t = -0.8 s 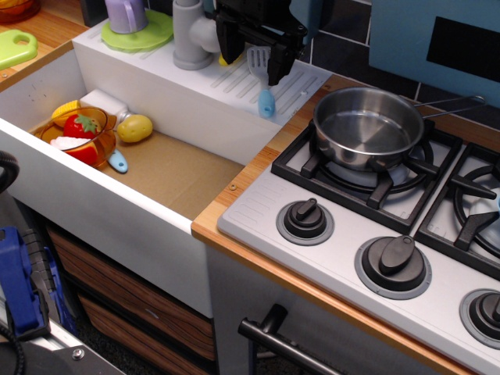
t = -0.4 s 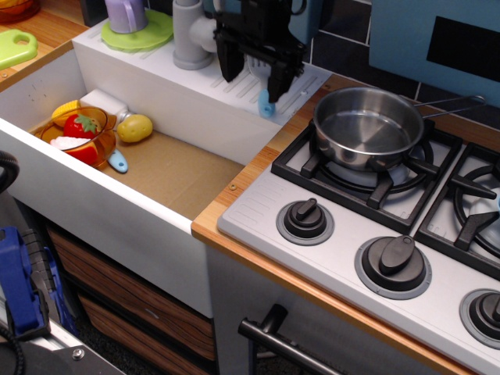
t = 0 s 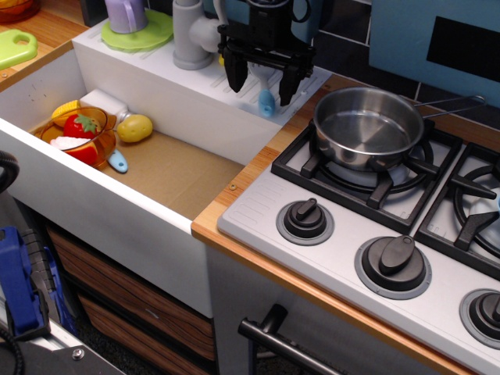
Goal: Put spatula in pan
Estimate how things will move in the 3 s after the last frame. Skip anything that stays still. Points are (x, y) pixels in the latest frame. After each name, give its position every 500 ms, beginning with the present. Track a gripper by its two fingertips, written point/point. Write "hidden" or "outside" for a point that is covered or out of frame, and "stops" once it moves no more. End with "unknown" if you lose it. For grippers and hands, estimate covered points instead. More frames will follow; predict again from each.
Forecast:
grey spatula with blue handle: (262, 80) (264, 80) (266, 80) (272, 81) (259, 80) (256, 65) (311, 71)
black robot gripper: (236, 91)/(284, 105) (242, 98)/(284, 110) (248, 105)/(284, 114) (254, 112)/(282, 118) (237, 112)/(261, 118) (231, 97)/(259, 104) (287, 102)/(318, 109)

